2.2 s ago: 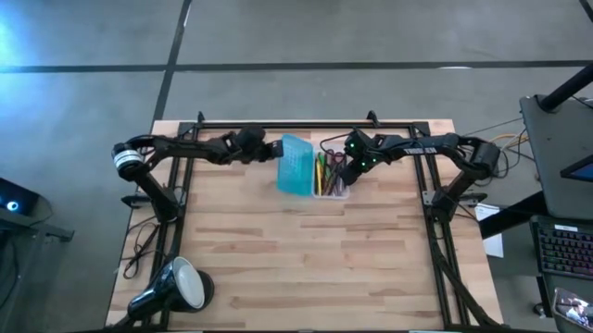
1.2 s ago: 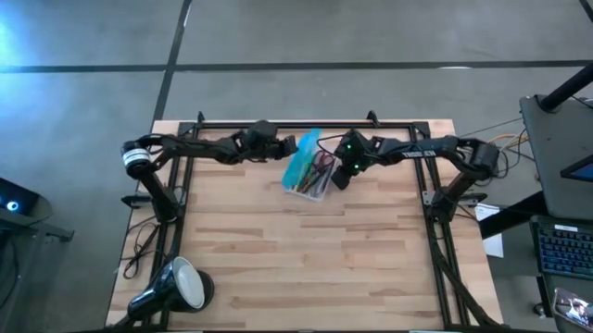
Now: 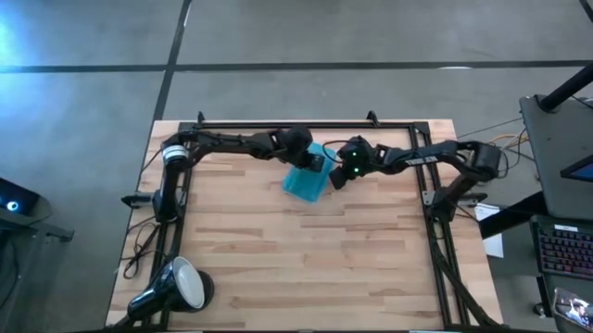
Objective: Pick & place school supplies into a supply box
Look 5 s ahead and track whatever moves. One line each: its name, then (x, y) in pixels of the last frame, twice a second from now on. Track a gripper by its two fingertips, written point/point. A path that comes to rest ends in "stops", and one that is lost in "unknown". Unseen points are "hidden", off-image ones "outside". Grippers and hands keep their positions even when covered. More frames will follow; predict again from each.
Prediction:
plastic supply box with blue lid: (309, 173) (307, 173) (305, 174) (303, 174) (304, 183) (305, 192) stops
robot's left gripper: (317, 165)/(317, 165) (314, 161)/(314, 161) (288, 149)/(288, 150) (285, 178)/(285, 178) (278, 179)/(278, 179) (239, 125)/(239, 125) (247, 169)/(247, 169) (240, 189)/(240, 189) (229, 174)/(229, 174) (233, 178)/(233, 178) (233, 178)/(233, 178)
robot's right gripper: (330, 177)/(331, 176) (324, 172)/(325, 172) (335, 165)/(336, 165) (320, 173)/(321, 172) (347, 191)/(349, 191) (386, 148)/(387, 147) (375, 178)/(376, 177) (377, 187)/(377, 186) (378, 178)/(378, 177) (380, 175)/(380, 174) (379, 182)/(379, 181)

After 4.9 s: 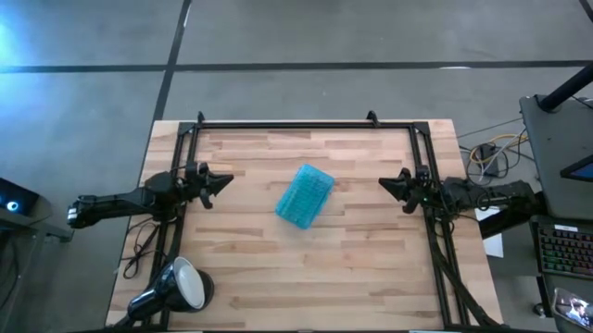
robot's left gripper: (233, 178)/(233, 178) (233, 178)/(233, 178) (233, 176)/(233, 176) (235, 199)/(235, 199) stops
robot's right gripper: (379, 181)/(379, 180) (379, 180)/(379, 179) (377, 181)/(377, 180) (371, 187)/(372, 186) (374, 185)/(374, 184) (379, 175)/(379, 174) (380, 171)/(380, 171) (379, 173)/(379, 172) (382, 209)/(382, 207) (376, 202)/(376, 200) (376, 201)/(376, 199)

